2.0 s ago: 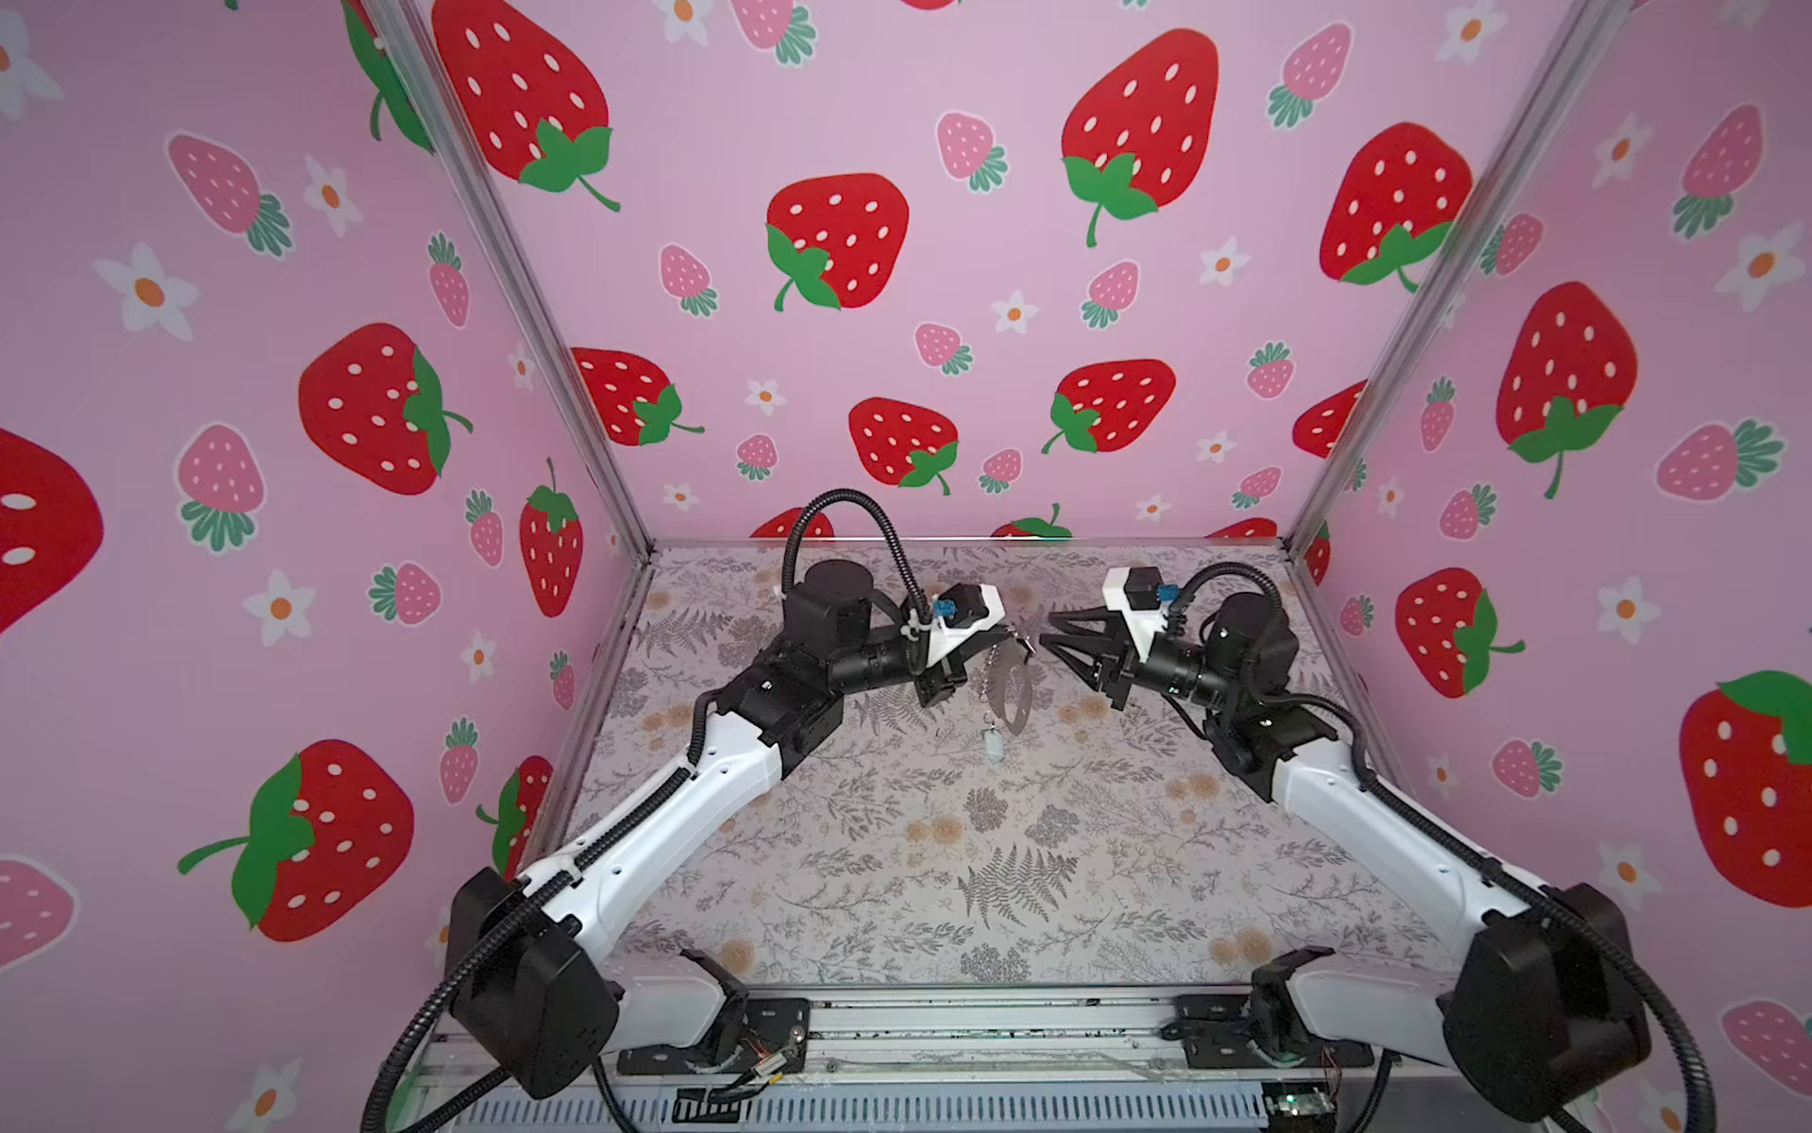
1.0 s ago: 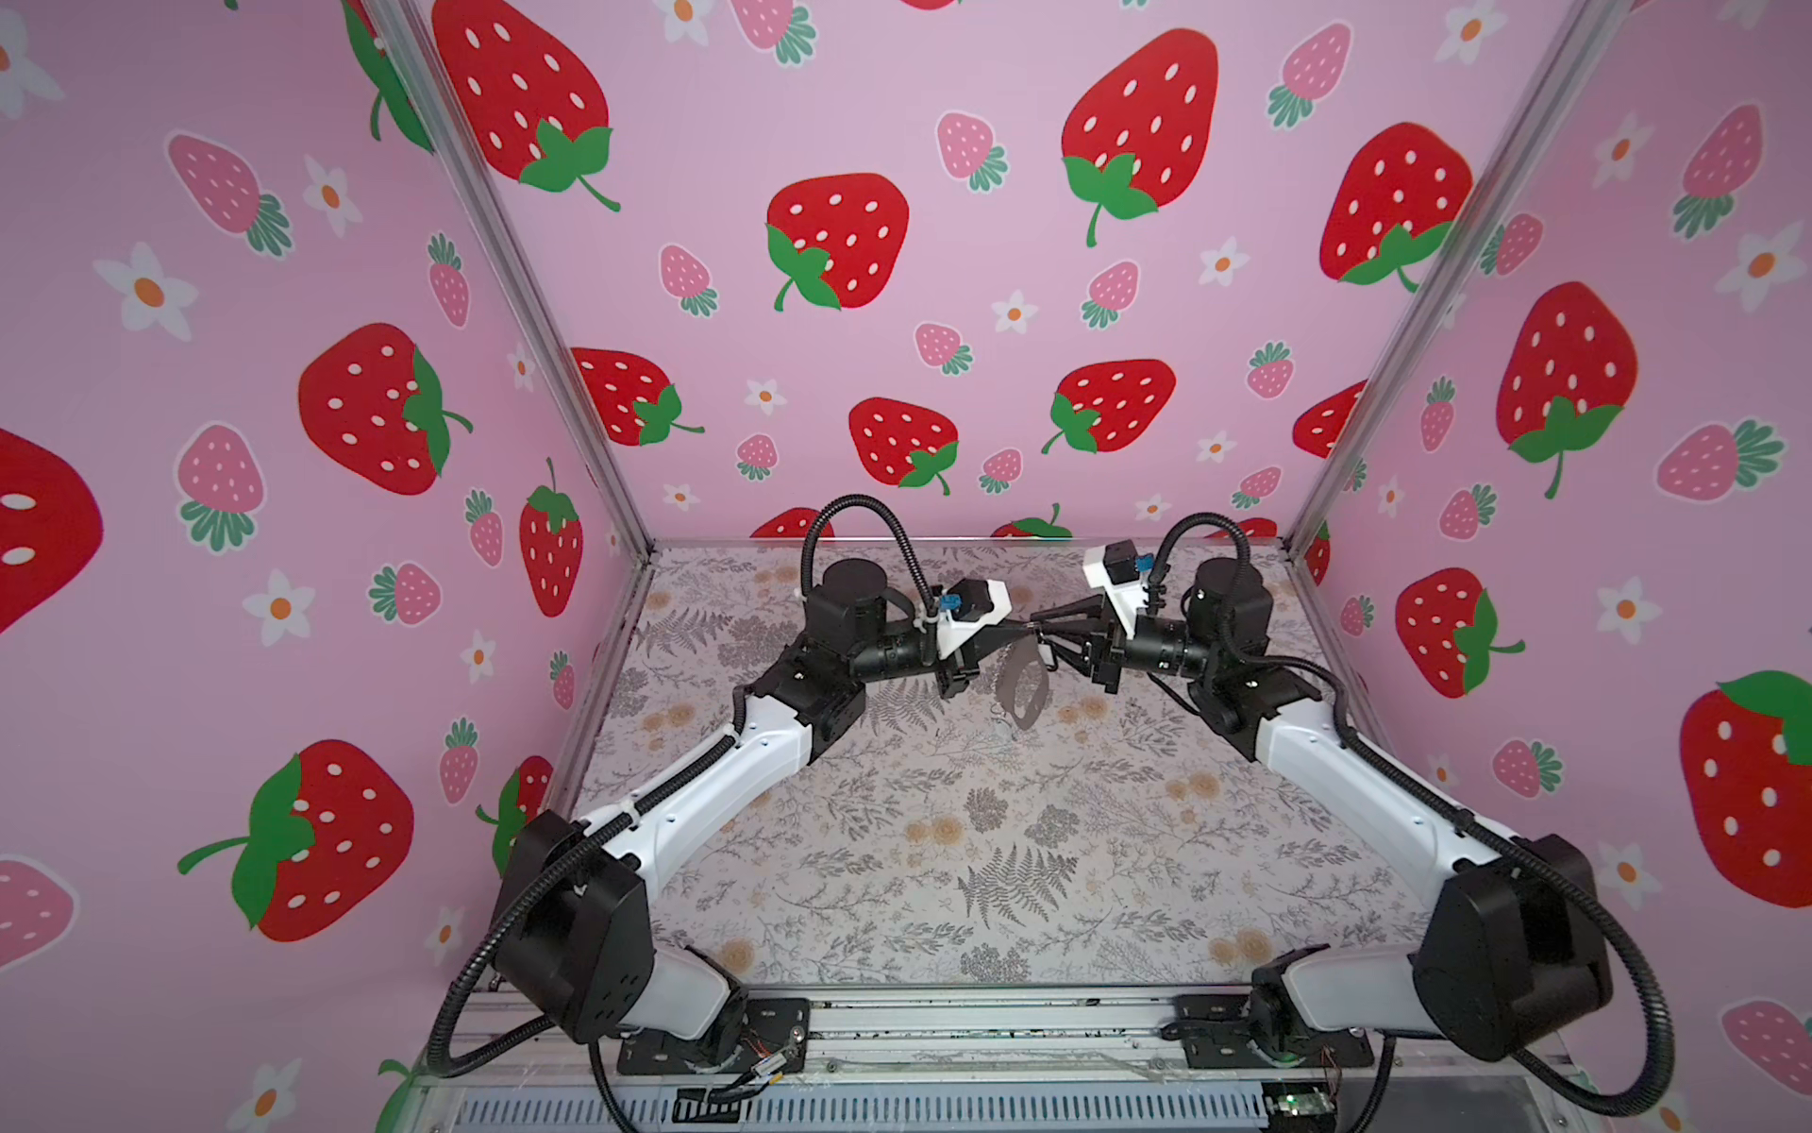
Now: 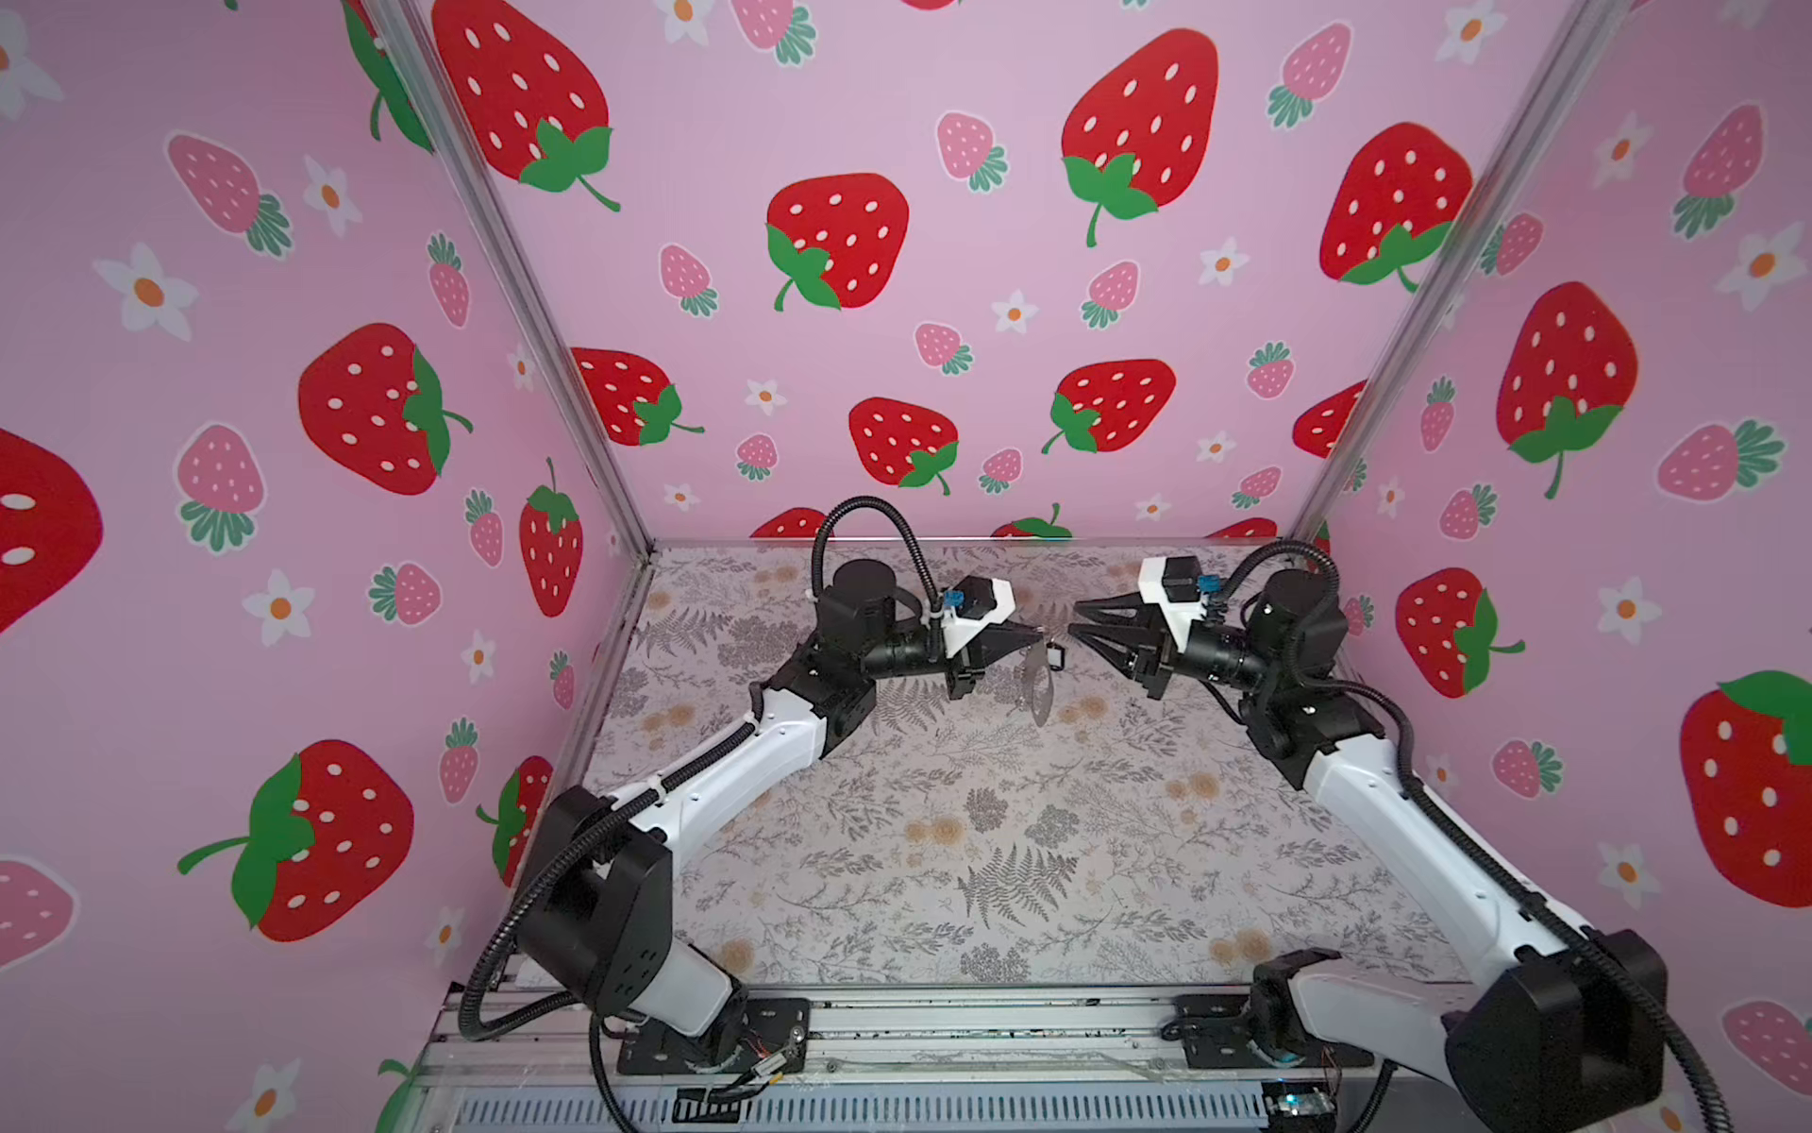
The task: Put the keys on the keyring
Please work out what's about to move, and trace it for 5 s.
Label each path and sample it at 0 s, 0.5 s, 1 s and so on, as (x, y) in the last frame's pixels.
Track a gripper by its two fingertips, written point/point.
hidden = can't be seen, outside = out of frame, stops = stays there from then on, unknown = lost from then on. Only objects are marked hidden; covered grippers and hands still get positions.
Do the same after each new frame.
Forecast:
large flat metal keyring: (1039, 683) (1028, 688) (1033, 688) (1028, 690) (1022, 691) (1011, 700) (1002, 711) (1014, 683) (1017, 675) (1021, 668) (1025, 660)
key with black tag: (1053, 654) (1048, 657) (1042, 668) (1036, 670) (1030, 671) (1022, 677) (1025, 680) (1030, 668) (1032, 662) stops
key with pale green tag: (1033, 745) (1016, 745) (1028, 751) (1024, 755) (1019, 759) (1005, 773) (988, 802) (1005, 753) (1011, 746) (1016, 738) (1022, 731)
robot's right gripper: (1071, 626)/(1076, 607) (1046, 649)/(1049, 632) (1045, 646)/(1045, 644) (1043, 650)/(1043, 649) (1035, 651)/(1035, 651) (1027, 660)/(1027, 659) (1029, 665)/(1035, 643) (1039, 670)/(1047, 646) (1032, 666)/(1037, 650) (1038, 651)/(1038, 649) (1035, 645)/(1036, 643)

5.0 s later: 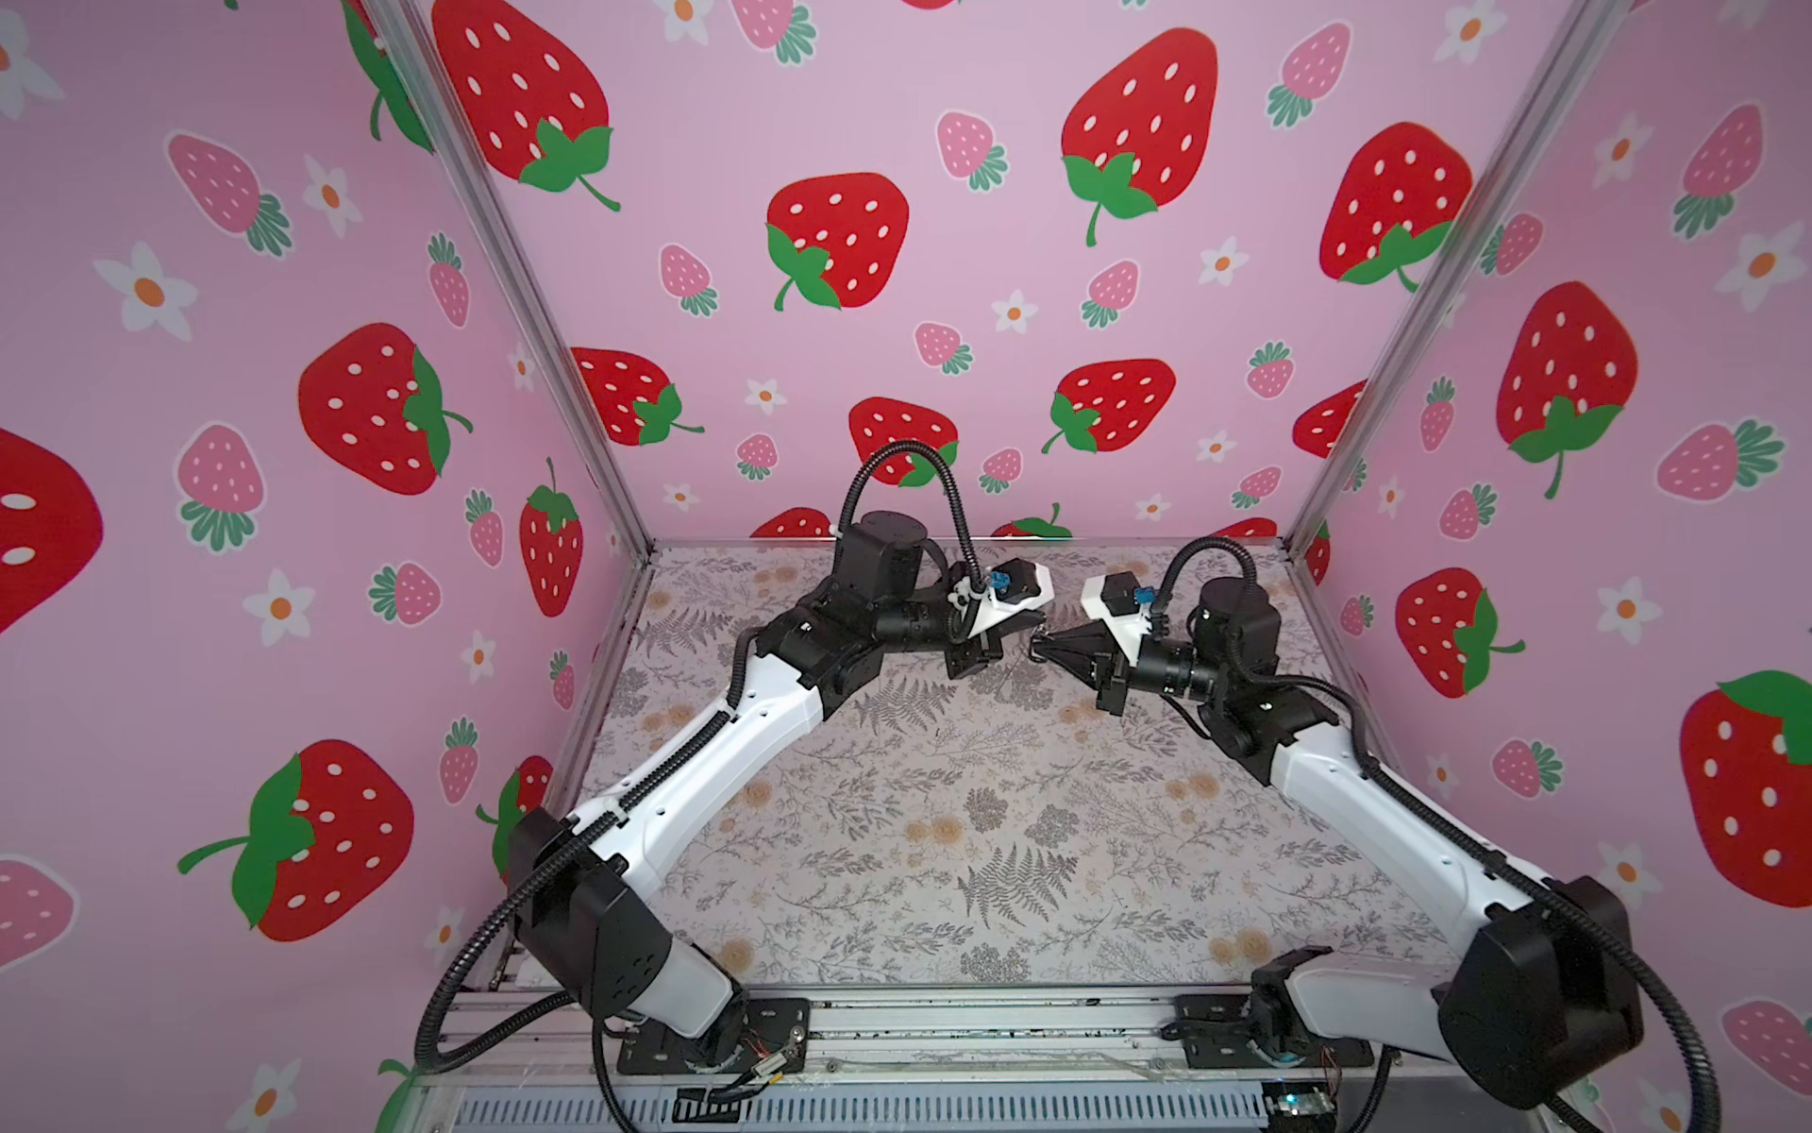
large flat metal keyring: (1025, 660) (1041, 659) (1057, 658) (1079, 657) (1039, 643) (1050, 657) (1073, 660) (1042, 649) (1051, 668) (1041, 683) (1032, 671)
key with black tag: (1036, 649) (1048, 647) (1060, 645) (1082, 643) (1065, 620) (1067, 632) (1073, 637) (1067, 634) (1060, 644) stops
key with pale green tag: (1022, 731) (1042, 729) (1063, 727) (1107, 719) (1036, 700) (1028, 717) (1082, 745) (1036, 711) (1036, 743) (1036, 764) (1029, 741)
robot's right gripper: (1035, 645)/(1036, 643) (1042, 640)/(1042, 638) (1041, 631)/(1042, 629) (1077, 642)/(1088, 619) (1105, 614)/(1115, 597) (1079, 610)/(1082, 598) (1068, 608)/(1069, 607) (1067, 612)/(1067, 611) (1059, 622)/(1059, 622) stops

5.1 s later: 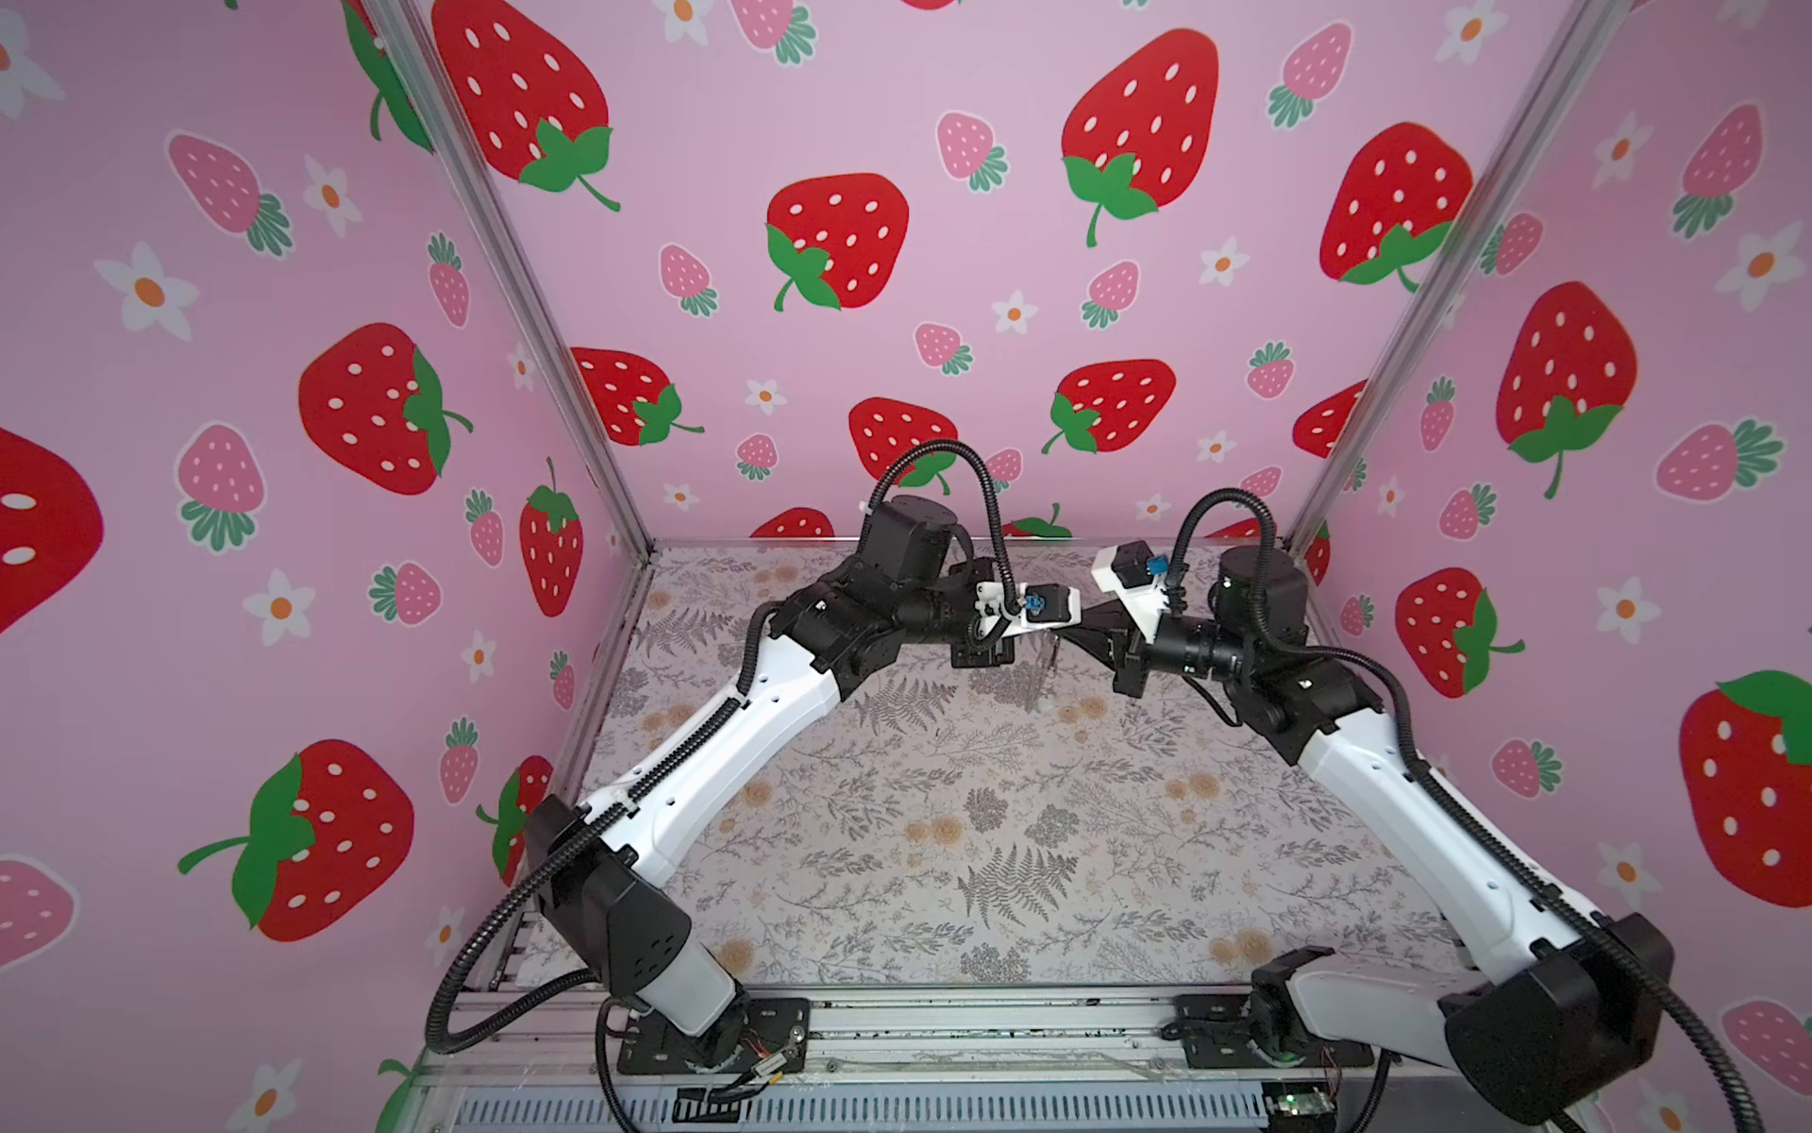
large flat metal keyring: (1030, 668) (1027, 675) (1047, 675) (1058, 662) (1054, 656) (1057, 651) (1062, 651) (1064, 656) (1078, 660) (1070, 655) (1059, 645)
key with black tag: (1056, 649) (1059, 645) (1059, 644) (1078, 647) (1069, 638) (1059, 631) (1059, 629) (1072, 624) stops
key with pale green tag: (1028, 736) (1014, 740) (1042, 743) (1055, 729) (1040, 719) (1052, 719) (1059, 719) (1066, 731) (1077, 733) (1073, 722) (1062, 704)
robot's right gripper: (1051, 625)/(1051, 625) (1055, 623)/(1055, 622) (1057, 621)/(1057, 621) (1079, 635)/(1089, 617) (1075, 628)/(1079, 620) (1075, 623)/(1075, 623) (1075, 620)/(1075, 620) (1068, 622)/(1075, 608) (1106, 603)/(1113, 591) (1088, 612)/(1092, 602) (1087, 606)/(1087, 605)

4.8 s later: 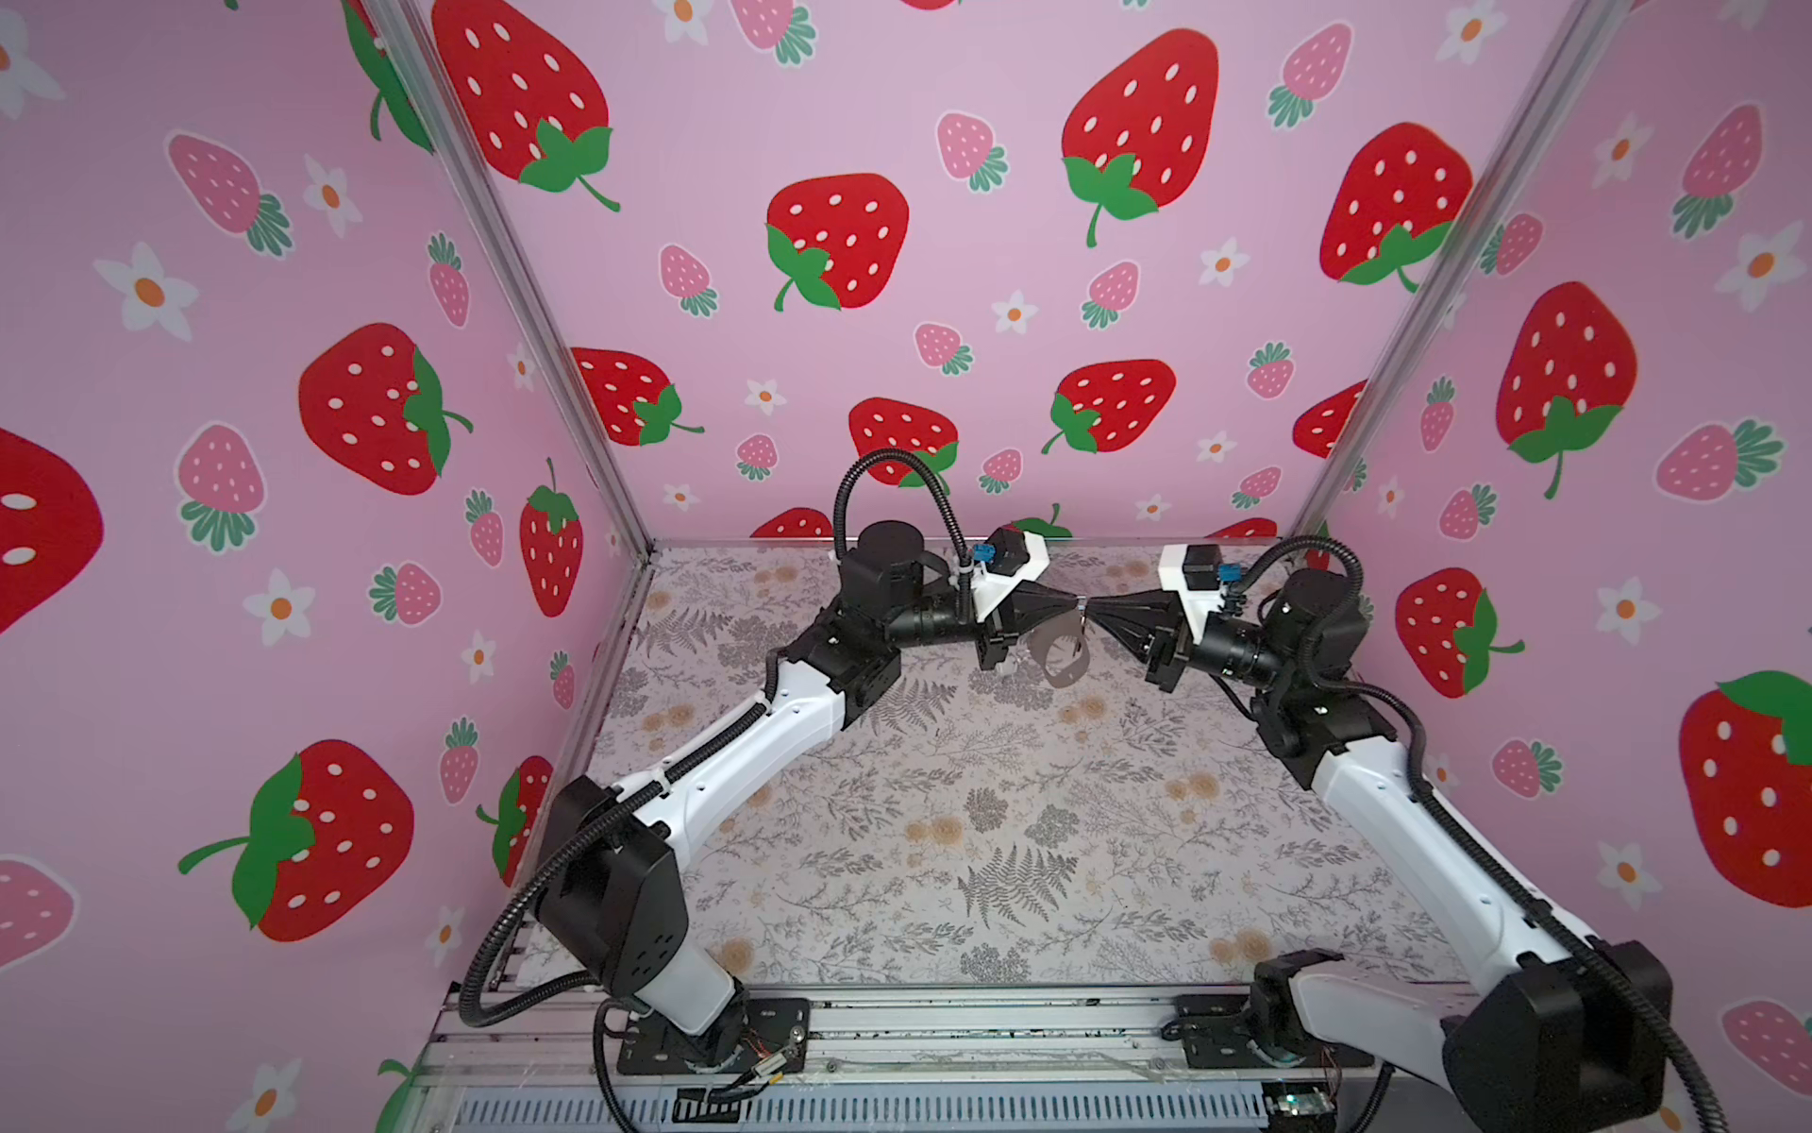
key with pale green tag: (1062, 705) (1062, 702) (1062, 714) (1060, 736) (1056, 736) (1052, 736) (1030, 727) (1030, 721) (1030, 709) (1028, 696) (1033, 688)
robot's left gripper: (1075, 601)/(1075, 601) (1065, 592)/(1073, 619) (1062, 587)/(1067, 615) (1058, 590)/(1061, 616) (1057, 606)/(1059, 620) (1055, 609)/(1055, 612) (1056, 606)/(1056, 616) (1070, 608)/(1070, 609) (1071, 600)/(1071, 601) (1069, 587)/(1069, 587) (1067, 563)/(1068, 563)

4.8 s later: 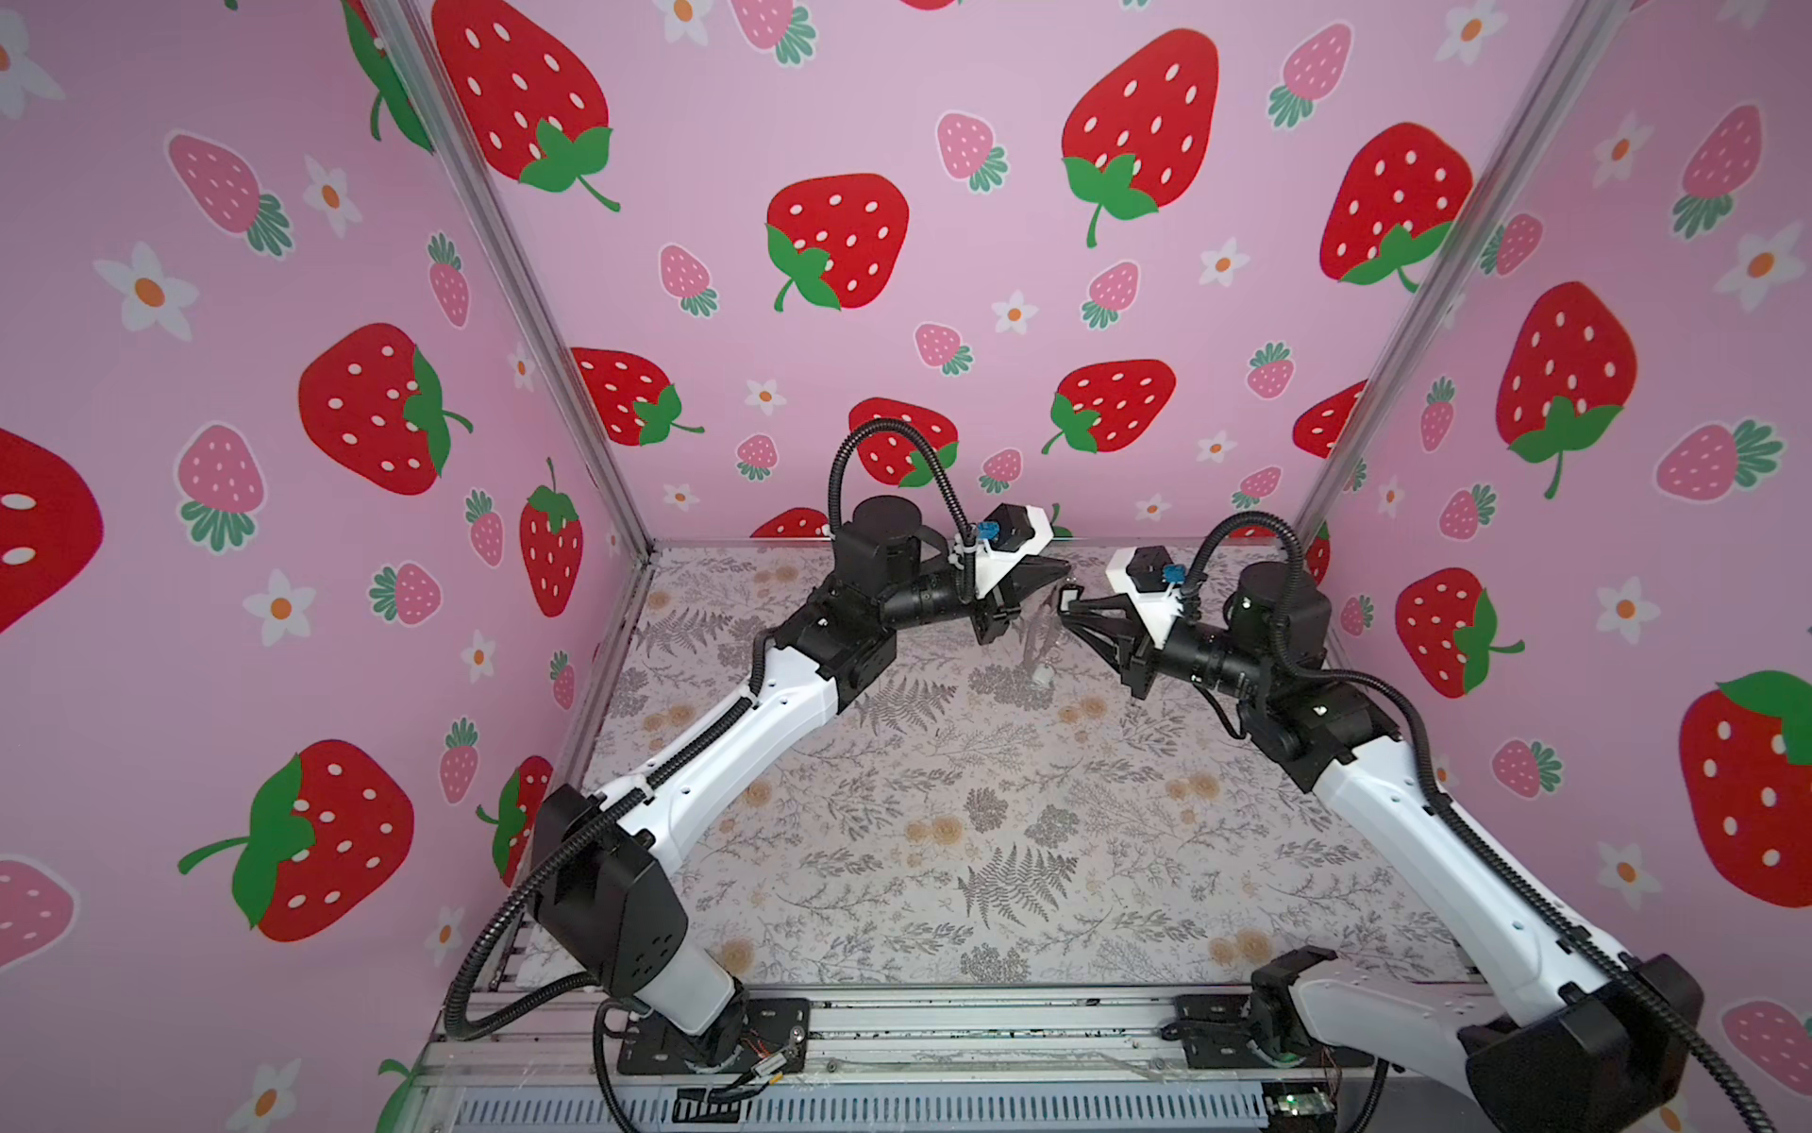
large flat metal keyring: (1039, 626) (1049, 623) (1052, 619) (1050, 617) (1059, 616) (1054, 615) (1042, 617) (1059, 632) (1055, 640) (1050, 649) (1026, 671)
key with black tag: (1065, 600) (1068, 594) (1074, 586) (1080, 583) (1078, 590) (1074, 597) (1070, 603) (1071, 603) (1072, 602) (1073, 600) (1034, 624)
key with pale green tag: (1028, 688) (1041, 687) (1045, 687) (1037, 687) (1041, 680) (1042, 680) (1036, 680) (1053, 696) (1051, 704) (1050, 711) (1024, 730)
robot's left gripper: (1067, 567)/(1067, 568) (1071, 559)/(1071, 560) (1073, 559)/(1073, 560) (1080, 561)/(1081, 562) (1083, 559)/(1083, 559) (1084, 559)/(1084, 559) (1074, 563)/(1075, 564) (1064, 581)/(1064, 581) (1061, 590)/(1061, 591) (1057, 593)/(1057, 594) (991, 599)/(1005, 619)
robot's right gripper: (1063, 619)/(1070, 608) (1064, 611)/(1073, 597) (1069, 602)/(1083, 584) (1074, 586)/(1089, 568) (1079, 585)/(1080, 582) (1069, 589)/(1070, 587) (1069, 597)/(1070, 595) (1083, 598)/(1084, 596) (1078, 602)/(1079, 600) (1079, 589)/(1080, 587) (1044, 628)/(1045, 626)

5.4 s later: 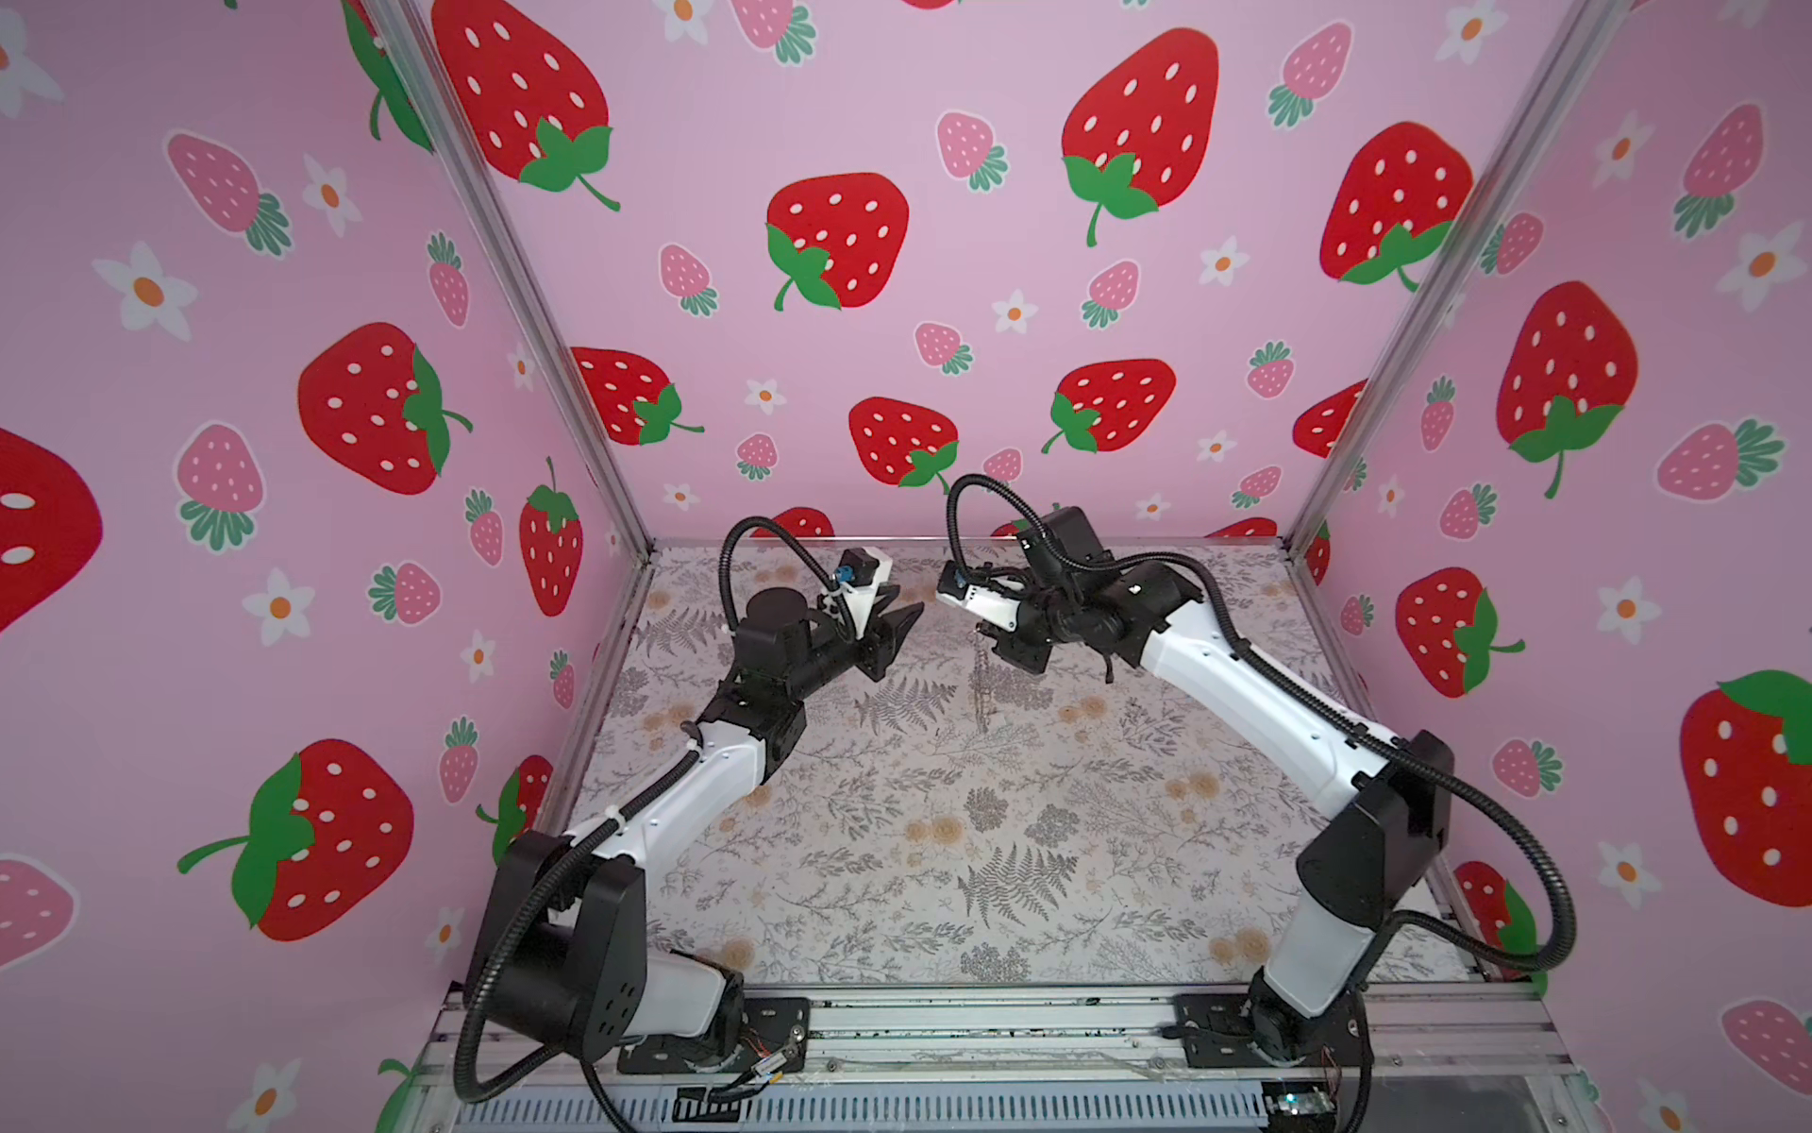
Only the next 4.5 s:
large flat metal keyring: (982, 680) (866, 674) (935, 724) (967, 740) stops
key with black tag: (980, 629) (909, 637) (987, 706) (1032, 726) stops
key with pale green tag: (985, 739) (858, 728) (870, 740) (883, 744) stops
robot's left gripper: (898, 590)/(919, 606) (800, 567)/(828, 578) (838, 605)/(862, 615) (887, 602)/(908, 614) (892, 611)/(914, 623) (830, 609)/(863, 621) (731, 713)/(792, 714) (733, 700)/(798, 700) stops
robot's right gripper: (983, 631)/(984, 629) (910, 635)/(911, 633) (985, 721)/(985, 720) (1034, 733)/(1035, 731) (1060, 747)/(1070, 728) (1083, 680)/(1130, 634) (1187, 722)/(1258, 715) (1197, 697)/(1270, 691) (1186, 696)/(1251, 691) (1169, 696)/(1236, 686)

